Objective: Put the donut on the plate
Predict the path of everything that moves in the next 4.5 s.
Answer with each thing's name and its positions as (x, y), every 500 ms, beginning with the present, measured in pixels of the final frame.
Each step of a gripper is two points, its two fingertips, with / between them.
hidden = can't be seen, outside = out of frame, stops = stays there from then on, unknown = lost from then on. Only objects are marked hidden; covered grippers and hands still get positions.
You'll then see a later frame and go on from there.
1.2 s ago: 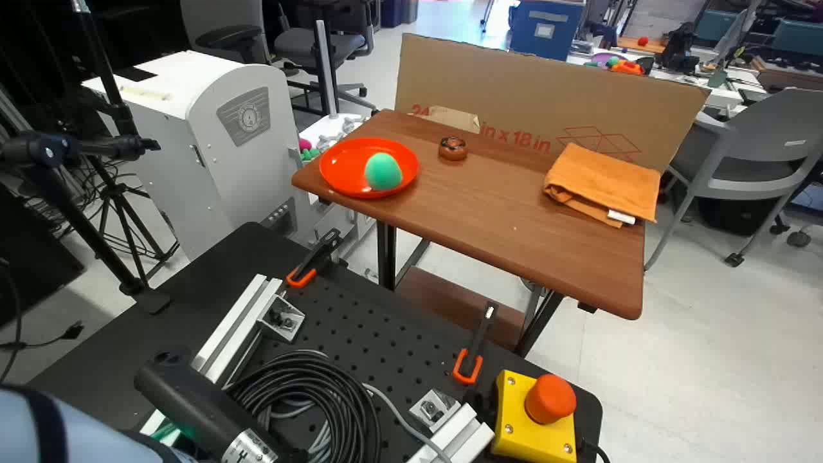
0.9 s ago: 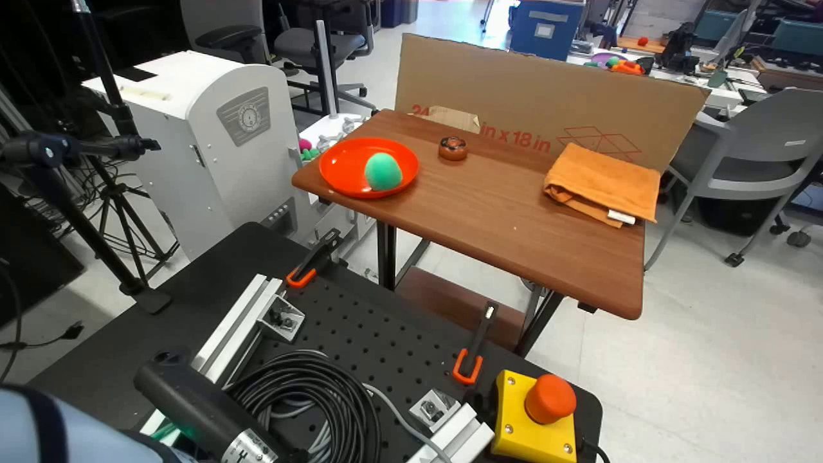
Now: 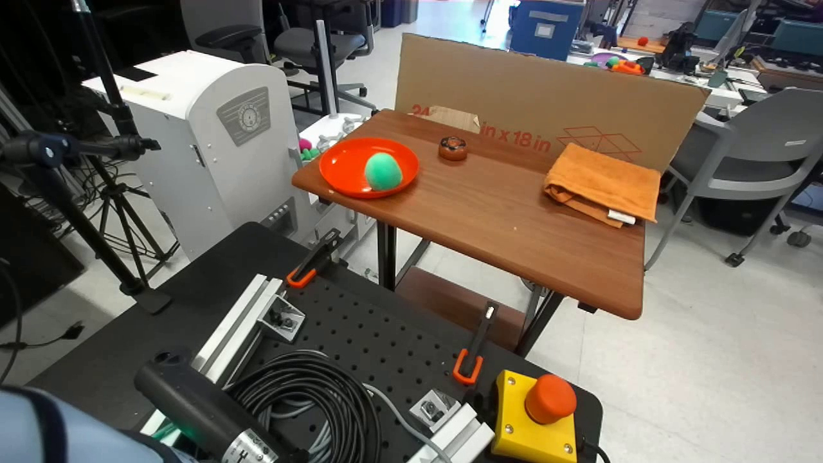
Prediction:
brown toy donut: (453, 148) (453, 148) (453, 148) (453, 148) (453, 148) (446, 145) (413, 131) (380, 117) (363, 149) (361, 160)
gripper: outside (486, 14)/outside (488, 90)/(440, 80) (475, 116)/(434, 106) (472, 136)/(433, 126) (470, 151)/(436, 143) (457, 148)/(431, 141) (396, 118)/(368, 111) (377, 154)/(348, 147) (384, 165)/(343, 159)

